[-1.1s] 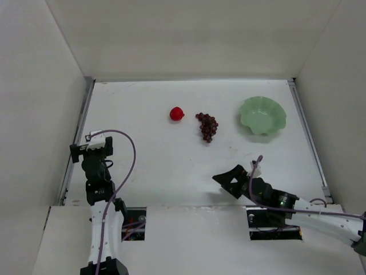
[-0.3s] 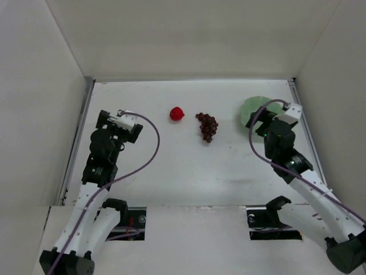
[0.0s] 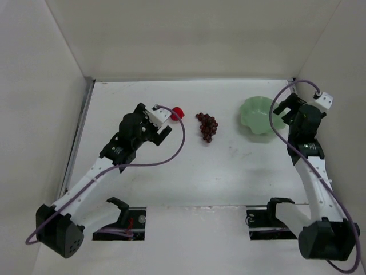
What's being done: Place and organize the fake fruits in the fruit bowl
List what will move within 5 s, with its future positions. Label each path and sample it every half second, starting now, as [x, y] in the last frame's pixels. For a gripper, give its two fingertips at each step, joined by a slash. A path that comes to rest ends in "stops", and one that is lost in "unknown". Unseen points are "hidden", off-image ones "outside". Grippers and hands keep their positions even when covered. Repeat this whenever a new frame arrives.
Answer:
red pomegranate: [177, 114] [177, 114] [177, 114] [177, 114] [177, 114] [177, 114] [177, 114] [177, 114] hidden [254, 112] [254, 112]
dark red grape bunch: [208, 127] [208, 127] [208, 127] [212, 123] [252, 121] [263, 121] stops
robot's left gripper: [147, 114]/[164, 129] [144, 120]/[163, 129] [121, 123]/[142, 127] [126, 123]/[146, 128] [153, 95]/[171, 105] [171, 96]/[187, 105] [174, 104]/[189, 113] [175, 111]/[184, 117] [238, 90]/[245, 102] [254, 101]/[261, 115] [249, 91]/[260, 108]
robot's right gripper: [282, 102]/[301, 114] [210, 112]/[227, 111] [198, 123]/[214, 122] [212, 115]/[214, 115] [261, 101]/[270, 105] [261, 102]/[277, 110] [262, 106]/[279, 114] [263, 108]/[280, 116] [283, 106]/[299, 118] [300, 105]/[315, 120] [297, 104]/[312, 119]

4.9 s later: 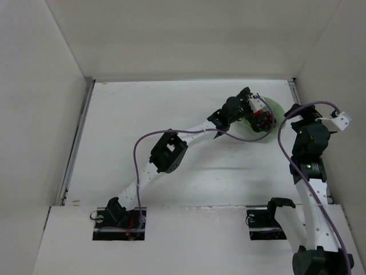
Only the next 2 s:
robot's left gripper: [253, 94]/[263, 111] [182, 87]/[197, 105] [98, 126]/[119, 133] [83, 133]/[106, 134] [81, 134]/[104, 134]
robot's right gripper: [297, 104]/[312, 119] [286, 117]/[300, 132] [274, 137]/[287, 152] [269, 149]/[278, 165] [267, 150]/[276, 166]

